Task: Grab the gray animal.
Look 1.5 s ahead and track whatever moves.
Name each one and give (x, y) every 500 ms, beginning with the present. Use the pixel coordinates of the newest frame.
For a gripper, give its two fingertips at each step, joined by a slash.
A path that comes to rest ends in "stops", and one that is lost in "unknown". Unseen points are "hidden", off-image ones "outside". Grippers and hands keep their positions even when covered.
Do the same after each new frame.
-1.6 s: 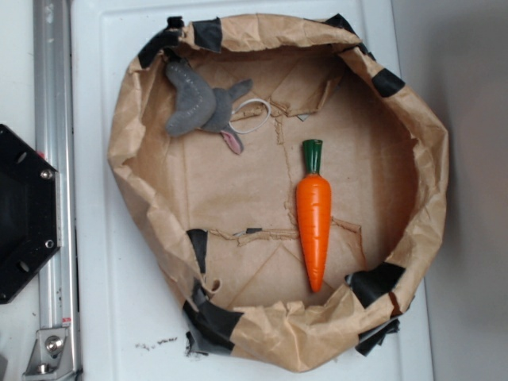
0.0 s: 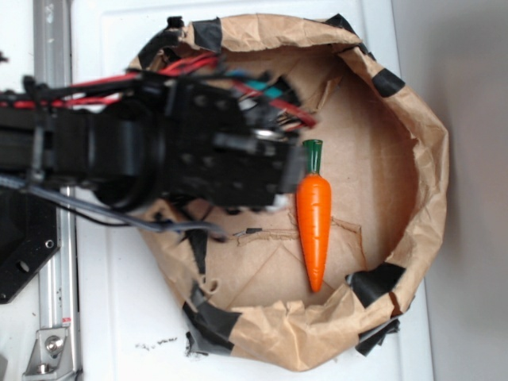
black robot gripper: (226, 131)/(214, 194) (211, 88)/(200, 140) (228, 111)/(218, 164) (253, 151)/(245, 209)

